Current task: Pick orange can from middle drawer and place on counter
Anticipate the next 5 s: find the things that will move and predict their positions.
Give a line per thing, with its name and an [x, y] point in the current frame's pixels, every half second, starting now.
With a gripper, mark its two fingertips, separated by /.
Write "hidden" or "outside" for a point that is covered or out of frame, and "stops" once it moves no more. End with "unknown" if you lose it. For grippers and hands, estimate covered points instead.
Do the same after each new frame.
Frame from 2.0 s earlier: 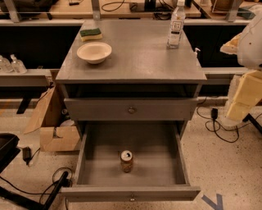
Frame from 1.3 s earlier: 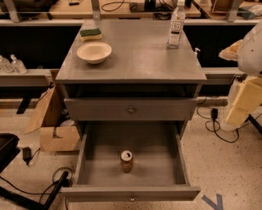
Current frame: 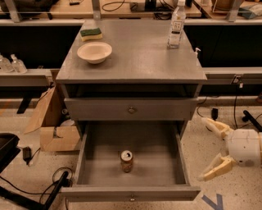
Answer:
robot gripper: [202, 119]/[200, 179] [202, 119]/[200, 180] [196, 124]/[192, 181] [185, 130]/[179, 183] [167, 137]/[162, 184] [158, 140]/[148, 181] [154, 141]/[138, 176] [152, 140]/[136, 176] [141, 137]/[129, 173] [132, 136]/[123, 173] [128, 138]/[121, 175]

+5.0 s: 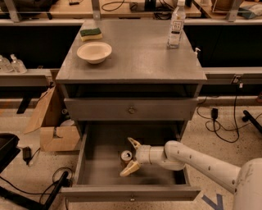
orange can: [127, 161] [127, 160] [132, 154] [139, 146] [146, 138] [154, 117] [163, 91] [159, 63] [149, 43] [138, 41] [138, 46]
robot gripper: [128, 138]/[121, 175] [124, 144]/[119, 169] [127, 141]/[123, 160] [133, 132]/[129, 149] [140, 124]/[136, 139] [148, 103]/[145, 116] [159, 78]/[154, 88] [155, 49]/[149, 59] [144, 29]/[136, 37] [133, 27]/[125, 38] [133, 33]/[126, 43]

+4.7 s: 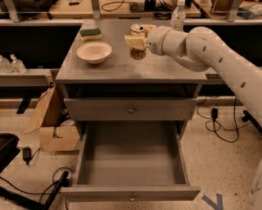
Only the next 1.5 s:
orange can: [138, 42] [139, 49] stops
robot gripper: [132, 28]/[125, 39] [134, 35]/[127, 46] stops

